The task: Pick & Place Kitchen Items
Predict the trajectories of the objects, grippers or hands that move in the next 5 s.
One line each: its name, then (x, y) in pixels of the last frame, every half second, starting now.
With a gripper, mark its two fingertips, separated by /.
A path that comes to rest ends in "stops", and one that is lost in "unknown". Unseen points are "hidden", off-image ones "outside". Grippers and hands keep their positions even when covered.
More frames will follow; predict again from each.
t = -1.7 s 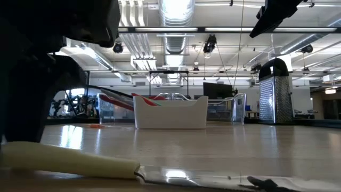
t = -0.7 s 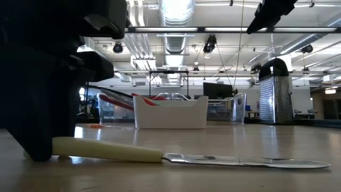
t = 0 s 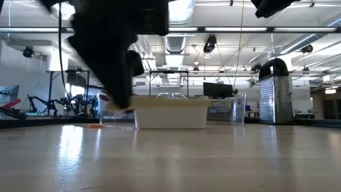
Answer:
knife with cream handle: (196, 102) (242, 58) (249, 44) (245, 36) (247, 25) (248, 15) (246, 17) (232, 27) (209, 60) (201, 85) (208, 103)
robot's left gripper: (127, 100)/(123, 96) (184, 59)/(185, 47) (210, 50)/(213, 40) (211, 40)/(213, 32) (213, 30)/(213, 21) (211, 28)/(211, 19) (210, 43)/(208, 14) (180, 31)/(177, 8) (163, 17)/outside (164, 22)/(161, 2) (164, 22)/(161, 3)
robot's right gripper: (261, 13)/(259, 15) outside/(263, 1) (251, 9)/(245, 9) (239, 19)/(230, 19) (236, 37)/(227, 37) (230, 33)/(228, 33) (228, 31)/(227, 32) (211, 36)/(211, 36) (191, 66)/(191, 66) (185, 89)/(186, 90) (187, 107)/(187, 108)

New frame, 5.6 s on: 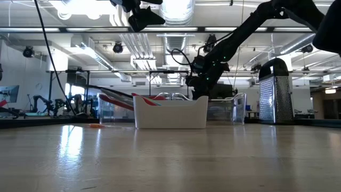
robot's left gripper: (164, 22)/(161, 3) (165, 21)/(163, 1) (165, 21)/(163, 1) (152, 47)/(152, 30) (105, 84)/(107, 78) (98, 100)/(97, 101) (98, 107)/(98, 110) (102, 106)/(103, 109) (103, 106)/(104, 109) (102, 106)/(103, 109) (105, 102)/(106, 105)
robot's right gripper: (190, 111)/(191, 112) (196, 102)/(198, 105) (215, 55)/(215, 58) (279, 10)/(280, 14) (285, 17)/(286, 20) (283, 33)/(283, 35) (337, 42)/(337, 44) outside outside outside outside

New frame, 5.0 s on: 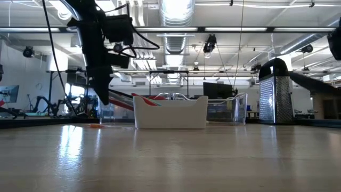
black serving spoon: (322, 87) (293, 31) (262, 24) (232, 14) (215, 9) (210, 9) (208, 9) (205, 7) (177, 10) (148, 29) (129, 57)
robot's left gripper: (105, 102)/(106, 105) (108, 96)/(110, 97) (143, 75)/(147, 67) (168, 40)/(175, 31) (185, 26)/(195, 19) (207, 25)/(219, 21) (211, 26)/(214, 26) (212, 24)/(213, 23) (184, 31)/(185, 31) (111, 38)/(111, 38) (99, 58)/(99, 58)
robot's right gripper: outside (302, 42)/(302, 46) (254, 7)/(254, 11) outside outside outside outside outside outside (243, 14)/(248, 20) (243, 15)/(248, 20)

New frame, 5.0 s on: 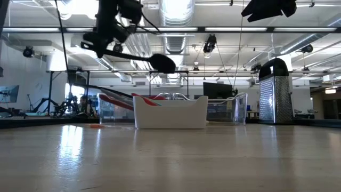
black serving spoon: (129, 57) (124, 71) (119, 85) (120, 90) (117, 97) stops
robot's left gripper: (99, 58)/(99, 58) (94, 68)/(93, 68) (92, 79)/(91, 80) (97, 83)/(94, 84) (99, 77)/(93, 80) (101, 61)/(98, 65) (105, 49)/(107, 46) (96, 84)/(97, 84) (100, 105)/(101, 107) (106, 120)/(105, 123) (98, 132)/(96, 132)
robot's right gripper: (243, 15)/(248, 20) (245, 21)/(250, 24) (245, 24)/(250, 27) stops

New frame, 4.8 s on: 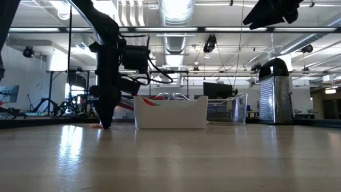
wire whisk with orange handle: (106, 126) (86, 129) (70, 130) (70, 130) (70, 130) (71, 130) (72, 129) (74, 129) (82, 126) (99, 103) (127, 67)
robot's left gripper: (105, 129)/(103, 129) (78, 130)/(73, 130) (86, 110)/(78, 111) (70, 105)/(57, 107) (72, 114)/(61, 113) (69, 124)/(59, 123) (58, 139)/(46, 141) (60, 141)/(50, 144) (55, 141)/(53, 142) (75, 116)/(74, 116) (134, 59)/(134, 58)

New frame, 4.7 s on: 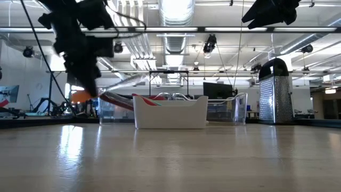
wire whisk with orange handle: (108, 87) (140, 53) (172, 19) (200, 3) (215, 1) (218, 1) (218, 1) (218, 2) (216, 2) (205, 7) (188, 31)
robot's left gripper: (92, 99)/(91, 98) (151, 41)/(151, 39) (180, 23)/(180, 21) (205, 5)/(205, 3) outside outside (222, 10)/outside (182, 41)/(188, 36) (139, 42)/(144, 39) (121, 41)/(125, 36) (118, 39)/(121, 34)
robot's right gripper: (243, 21)/(248, 27) (242, 20)/(247, 26) outside outside outside outside outside outside outside outside (180, 26)/(180, 26)

